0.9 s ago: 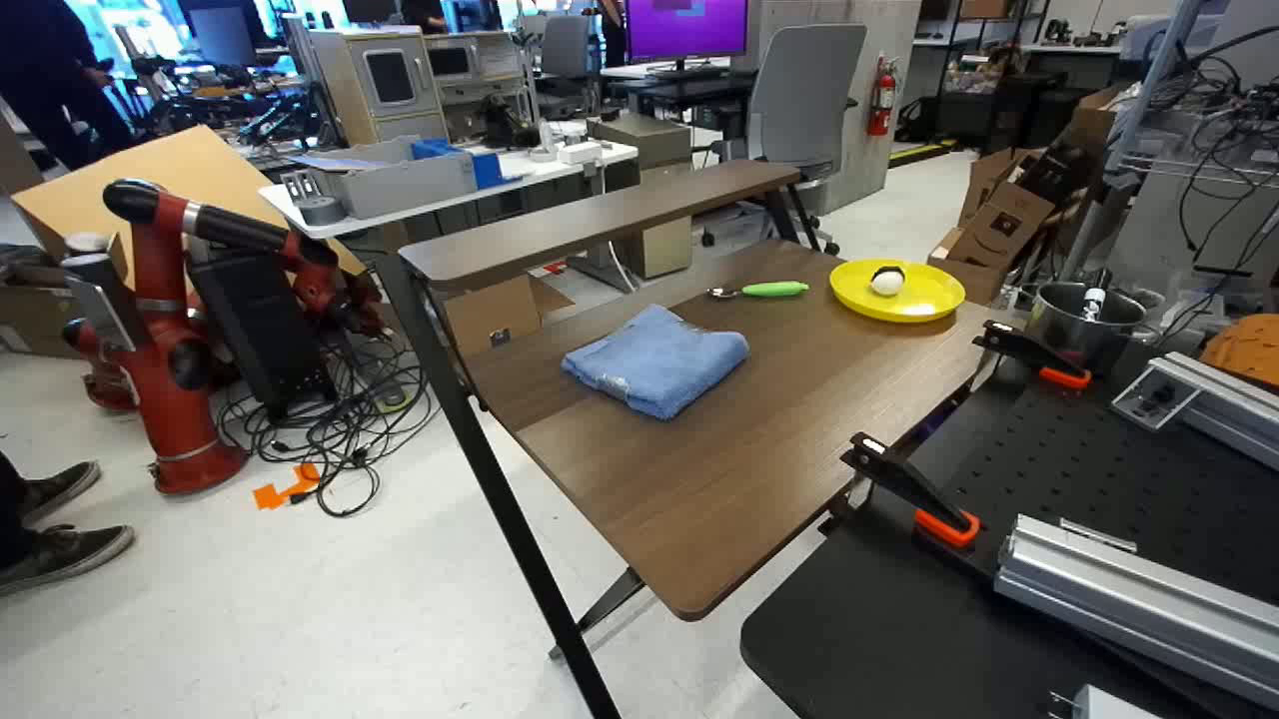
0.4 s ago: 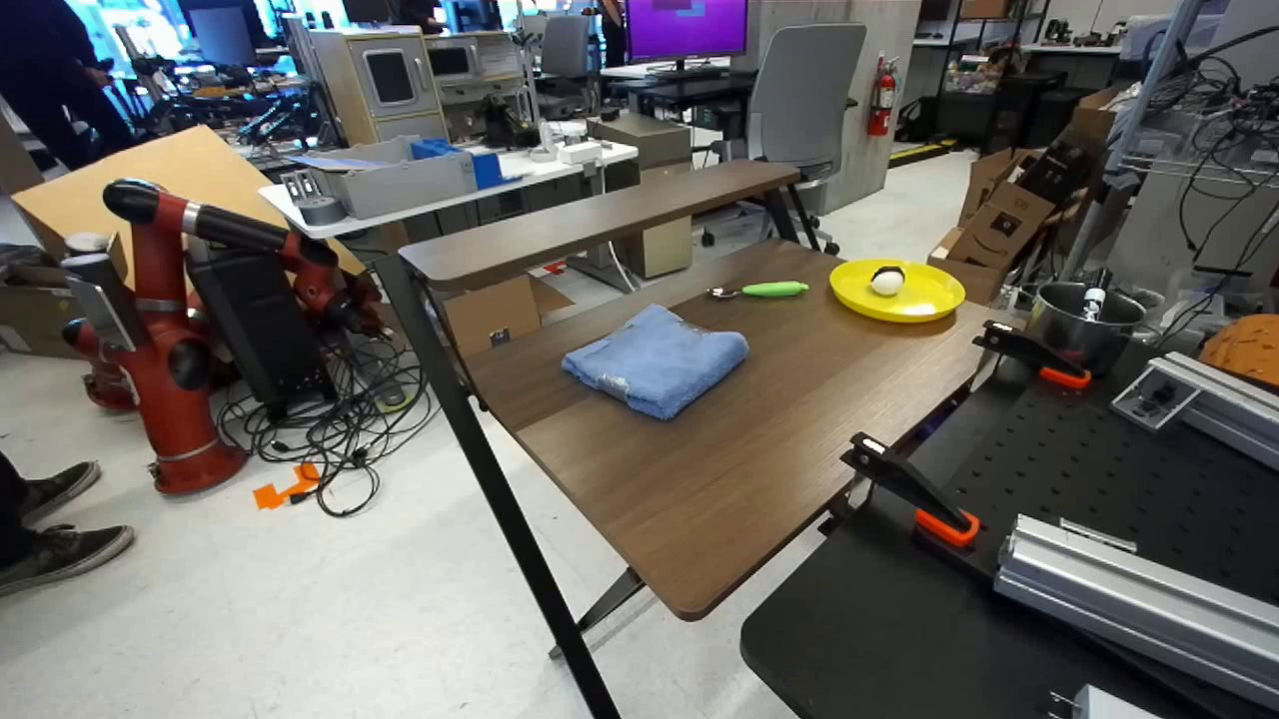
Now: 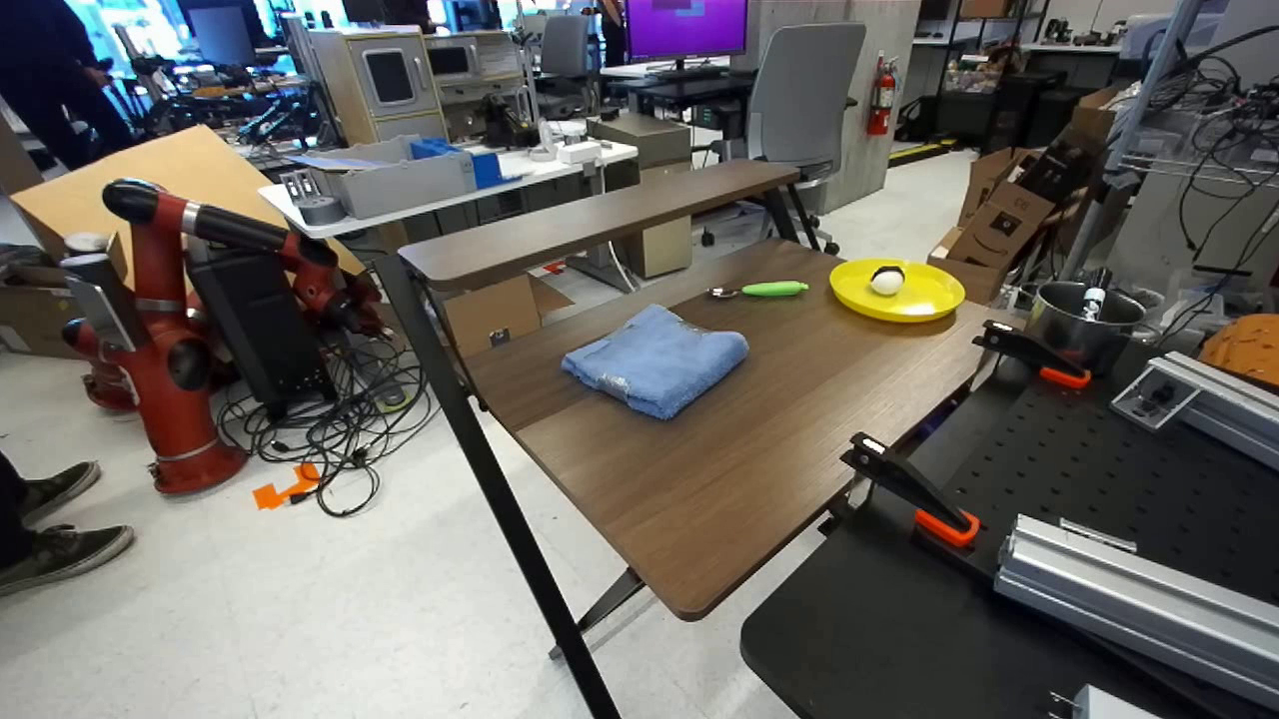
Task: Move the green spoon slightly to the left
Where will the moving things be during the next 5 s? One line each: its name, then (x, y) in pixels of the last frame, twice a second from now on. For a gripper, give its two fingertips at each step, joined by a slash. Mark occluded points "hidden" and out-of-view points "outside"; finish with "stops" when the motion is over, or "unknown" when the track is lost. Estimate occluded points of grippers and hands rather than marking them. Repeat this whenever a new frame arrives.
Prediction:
gripper: outside (908, 12)/(831, 21) (883, 56)/(832, 79) (841, 107)/(815, 142) (804, 169)/(790, 197) (797, 216)/(789, 238) (787, 253)/(780, 276) (779, 256)/(773, 279) (775, 279)/(772, 303) (775, 284)/(775, 294) (775, 285)/(775, 292)

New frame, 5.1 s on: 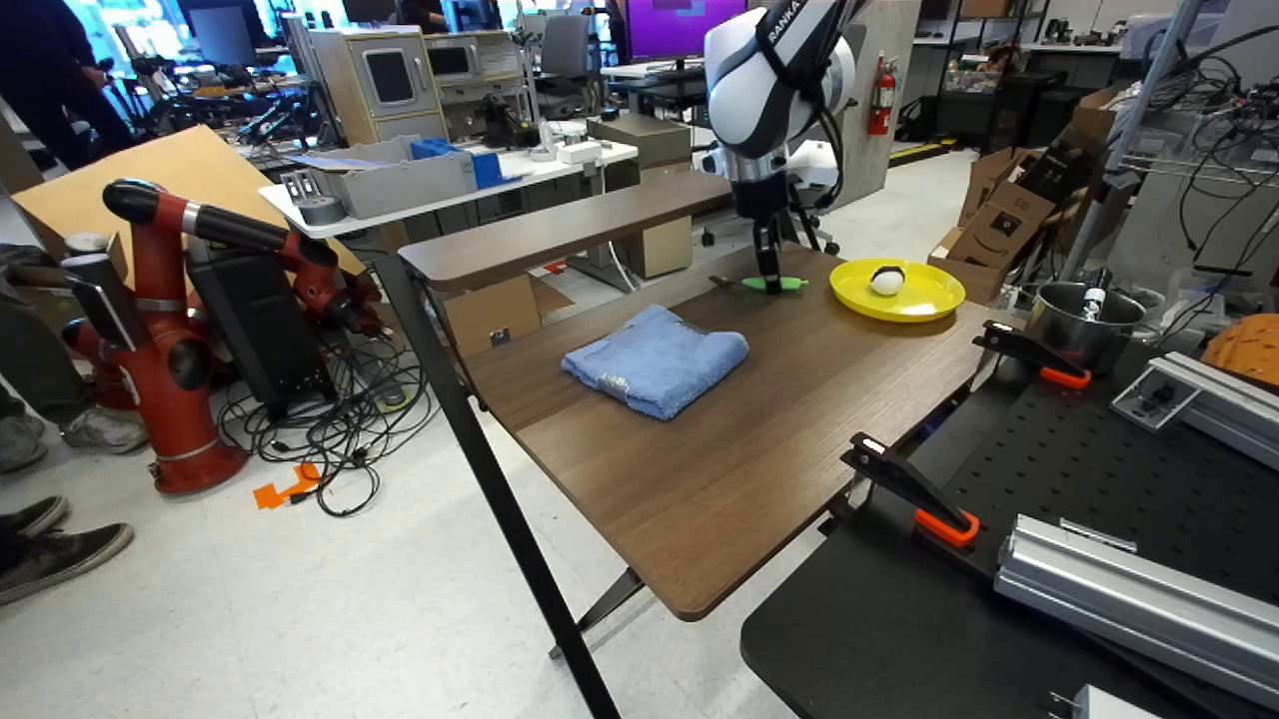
green-handled spoon: (759, 284) (769, 275) (769, 268) (780, 270) (787, 292) (790, 328) (794, 350) (807, 353) stops
gripper: (776, 285)/(776, 292) (783, 274)/(786, 282) (781, 263)/(786, 271) (792, 254)/(801, 263) (796, 281)/(808, 290) (804, 310)/(819, 318) (798, 330)/(814, 337) (809, 330)/(828, 337) (799, 316)/(851, 339) (793, 308)/(855, 336) (782, 270)/(841, 300)

